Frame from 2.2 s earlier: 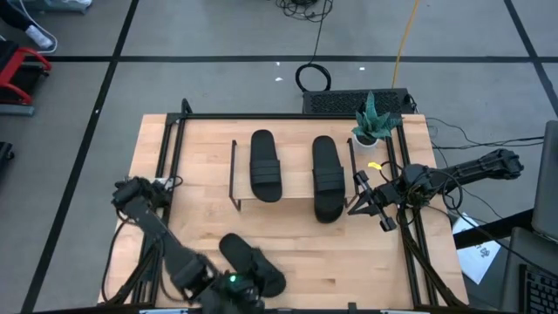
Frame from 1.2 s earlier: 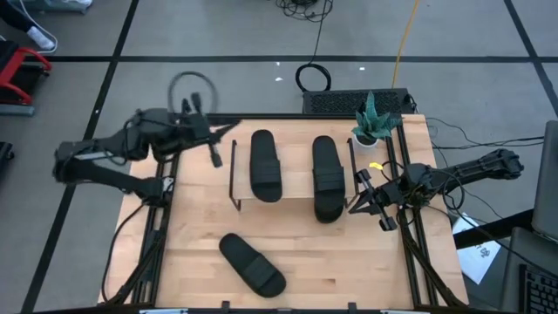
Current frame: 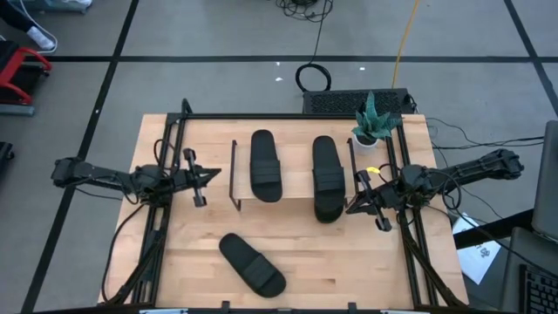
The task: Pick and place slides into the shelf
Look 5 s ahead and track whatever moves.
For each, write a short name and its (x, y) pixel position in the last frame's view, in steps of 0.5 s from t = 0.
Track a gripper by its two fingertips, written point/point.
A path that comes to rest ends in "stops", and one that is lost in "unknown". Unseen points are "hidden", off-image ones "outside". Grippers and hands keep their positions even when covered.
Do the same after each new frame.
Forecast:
black slide sandal: (252, 265) (252, 265) (252, 265) (252, 265) (252, 265) (252, 265) (252, 265) (252, 265) (256, 260) (261, 256) (267, 251)
robot's left gripper: (222, 171)/(222, 171) (224, 185)/(224, 185) (224, 178)/(224, 179) stops
robot's right gripper: (347, 213)/(347, 213) (346, 213)/(346, 213) (341, 221)/(340, 221) (332, 244)/(332, 240) (312, 253)/(311, 249) (281, 265)/(281, 256) (273, 283)/(270, 270) (268, 282)/(264, 270) (263, 269)/(260, 257) (261, 266)/(261, 265) (283, 253)/(283, 253)

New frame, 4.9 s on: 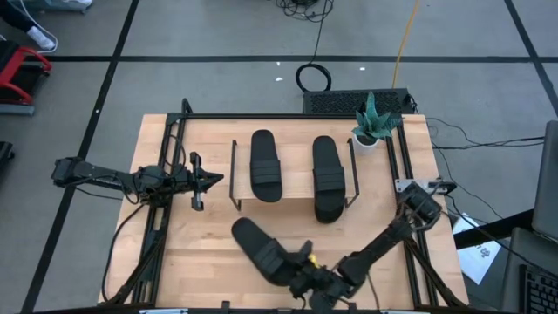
black slide sandal: (264, 252) (280, 245) (282, 229) (279, 211) (277, 213) stops
robot's left gripper: (224, 176)/(224, 177) (224, 176)/(224, 177) (224, 176)/(224, 177) (224, 176)/(224, 177) (224, 176)/(224, 177) (224, 176)/(224, 177) (225, 177)/(225, 178) (225, 185)/(225, 187) (222, 204)/(222, 205) (240, 226)/(239, 227) (270, 258)/(270, 258)
robot's right gripper: (278, 254)/(278, 254) (295, 253)/(295, 253) (296, 230)/(296, 230) (291, 214)/(291, 214) (288, 224)/(289, 221) (284, 235)/(287, 223) (289, 239)/(291, 226) (318, 258)/(318, 257) (360, 233)/(360, 233) (366, 229)/(366, 229) (366, 228)/(366, 228)

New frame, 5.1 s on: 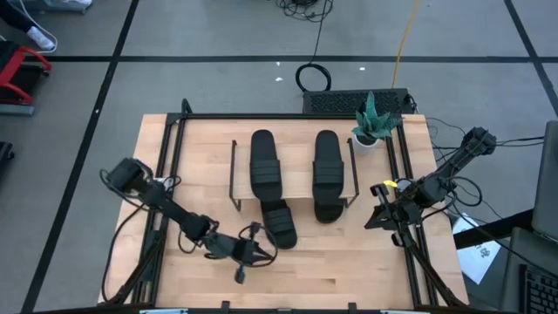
black slide sandal: (277, 216) (277, 216) (277, 211) (276, 204) (276, 199) (276, 197) stops
robot's left gripper: (273, 260)/(273, 260) (287, 261)/(287, 261) (283, 250)/(283, 250) (277, 238)/(277, 238) (273, 231)/(273, 231) (273, 229)/(273, 229) (273, 228)/(273, 228) (278, 257)/(278, 257) (268, 200)/(268, 200) (233, 188)/(233, 188) (213, 182)/(213, 182)
robot's right gripper: (366, 228)/(366, 228) (367, 228)/(367, 228) (367, 228)/(367, 227) (367, 228)/(367, 227) (367, 228)/(367, 228) (367, 228)/(367, 228) (367, 228)/(367, 228) (363, 230)/(363, 230) (359, 222)/(359, 222) (356, 203)/(356, 203) (364, 189)/(364, 189)

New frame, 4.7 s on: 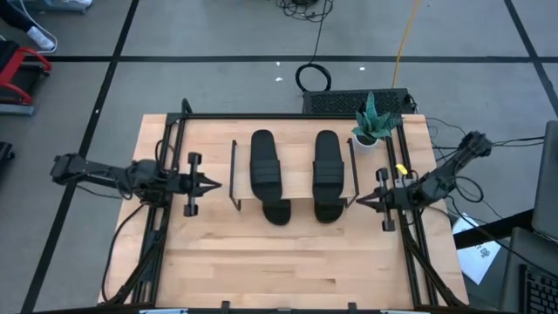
robot's left gripper: (221, 186)/(221, 186) (213, 181)/(213, 181) (221, 176)/(221, 176) (222, 177)/(222, 177) (215, 175)/(215, 175) (214, 178)/(214, 178) (214, 179)/(214, 179) (213, 185)/(213, 185) (215, 196)/(215, 196) stops
robot's right gripper: (357, 201)/(357, 201) (366, 192)/(366, 192) (365, 181)/(365, 181) (364, 189)/(364, 189) (361, 186)/(361, 186) (358, 193)/(358, 193) (356, 196)/(356, 196) (356, 196)/(356, 196) (356, 202)/(356, 202) stops

